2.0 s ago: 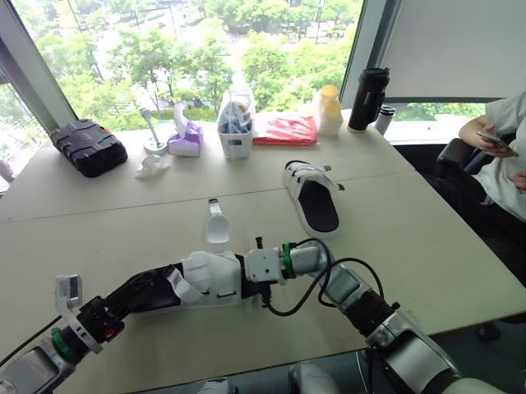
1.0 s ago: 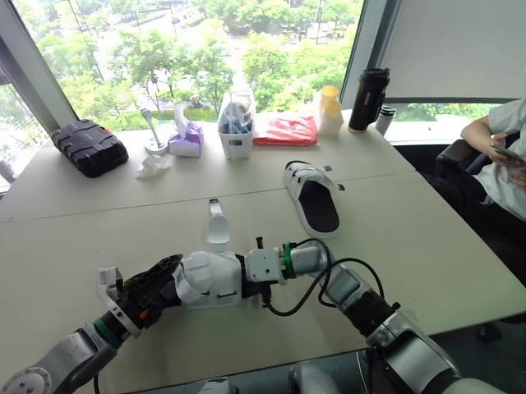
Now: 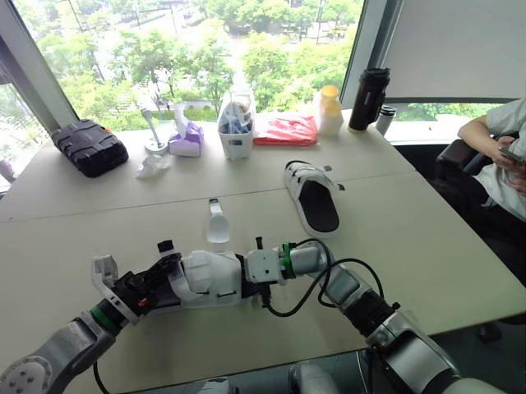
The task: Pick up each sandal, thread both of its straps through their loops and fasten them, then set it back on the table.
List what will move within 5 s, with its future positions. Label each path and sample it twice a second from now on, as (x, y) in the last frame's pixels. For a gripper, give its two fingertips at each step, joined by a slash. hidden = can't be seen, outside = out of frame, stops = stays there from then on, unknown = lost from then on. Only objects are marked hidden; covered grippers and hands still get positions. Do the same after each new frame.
left gripper: (178, 254)/(181, 257) (184, 247)/(186, 250) (191, 237)/(193, 239) (199, 229)/(201, 231) (209, 225)/(211, 227) (209, 220)/(212, 222) (207, 219)/(210, 222) (204, 225)/(207, 228) (207, 231)/(210, 234) (202, 230)/(208, 231) (180, 213)/(183, 216)

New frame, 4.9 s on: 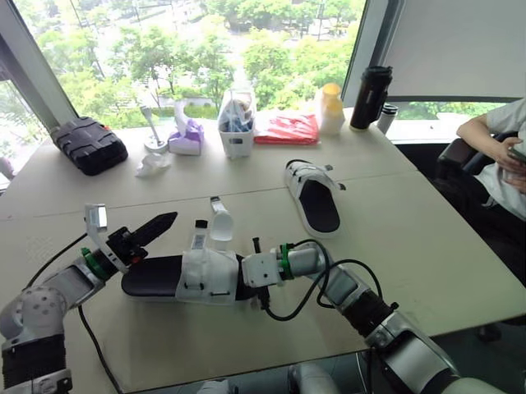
white sandal with black insole: (192, 274) (191, 275) (191, 275) (191, 276) (190, 284) (189, 290) stops
left gripper: (174, 213)/(178, 214) (201, 216)/(206, 224) (202, 234)/(207, 239) (195, 252)/(197, 256) (189, 267)/(191, 271) (180, 238)/(182, 241) (196, 227)/(199, 229) (213, 204)/(219, 205) (207, 195)/(213, 197) (223, 198)/(227, 201) (234, 224)/(238, 228)

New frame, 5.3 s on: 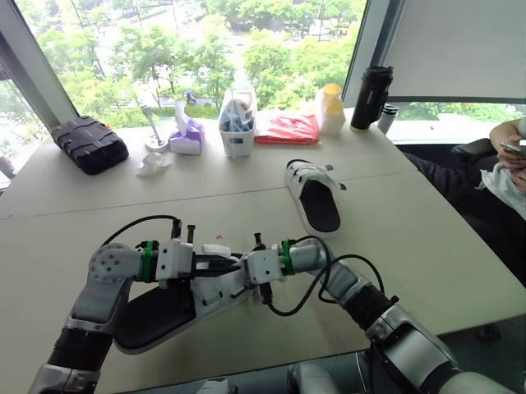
white sandal with black insole: (187, 299) (189, 300) (189, 300) (189, 300) (189, 300) (189, 299) (188, 296) (187, 287) (187, 281) stops
left gripper: (237, 260)/(241, 267) (219, 264)/(222, 268) (223, 283)/(223, 288) (230, 294)/(226, 308) (219, 274)/(213, 309) (187, 242)/(187, 289) (182, 237)/(177, 289) (179, 230)/(170, 282) (172, 250)/(170, 296) (171, 312)/(182, 347) (191, 308)/(206, 339)

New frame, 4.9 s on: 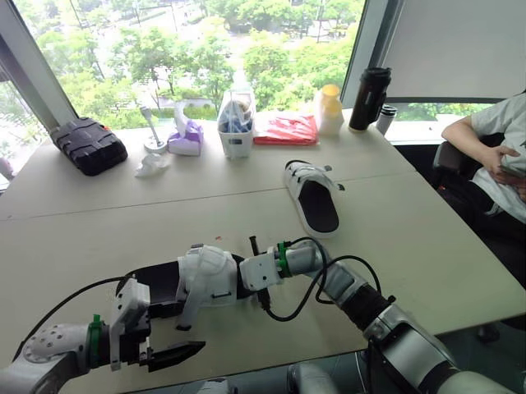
left gripper: (189, 307)/(205, 343) (201, 312)/(206, 321) (220, 273)/(224, 275) (227, 259)/(231, 263) (222, 270)/(225, 273) (216, 268)/(219, 270) (216, 270)/(219, 273) (216, 270)/(219, 273) (222, 273)/(225, 276) stops

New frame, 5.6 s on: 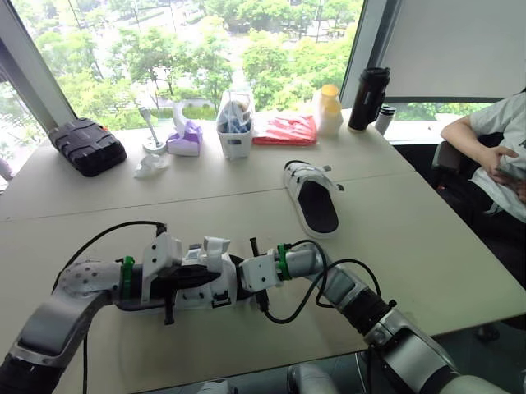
left gripper: (219, 272)/(221, 275) (220, 278)/(223, 281) (221, 283)/(224, 286) (222, 289)/(225, 291) (224, 294)/(226, 297) (219, 307)/(221, 322) (203, 325)/(206, 381) (209, 307)/(222, 353) (224, 309)/(241, 347) (230, 332)/(237, 343) (226, 328)/(230, 332)

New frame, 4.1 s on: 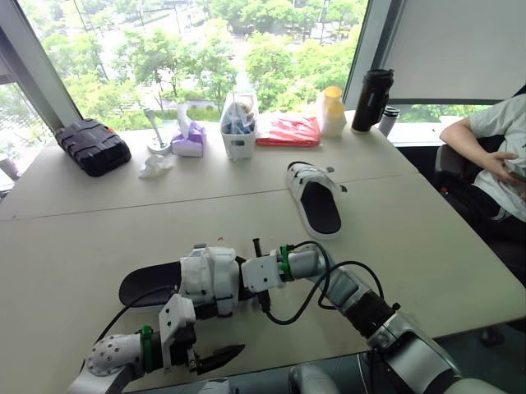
left gripper: (228, 309)/(245, 346) (231, 338)/(235, 342) (225, 325)/(229, 329) (224, 300)/(227, 304) (230, 269)/(235, 281) (230, 237)/(242, 258) (222, 182)/(243, 194) (201, 233)/(217, 251) (214, 232)/(223, 243) (222, 228)/(226, 233) (224, 227)/(228, 233)

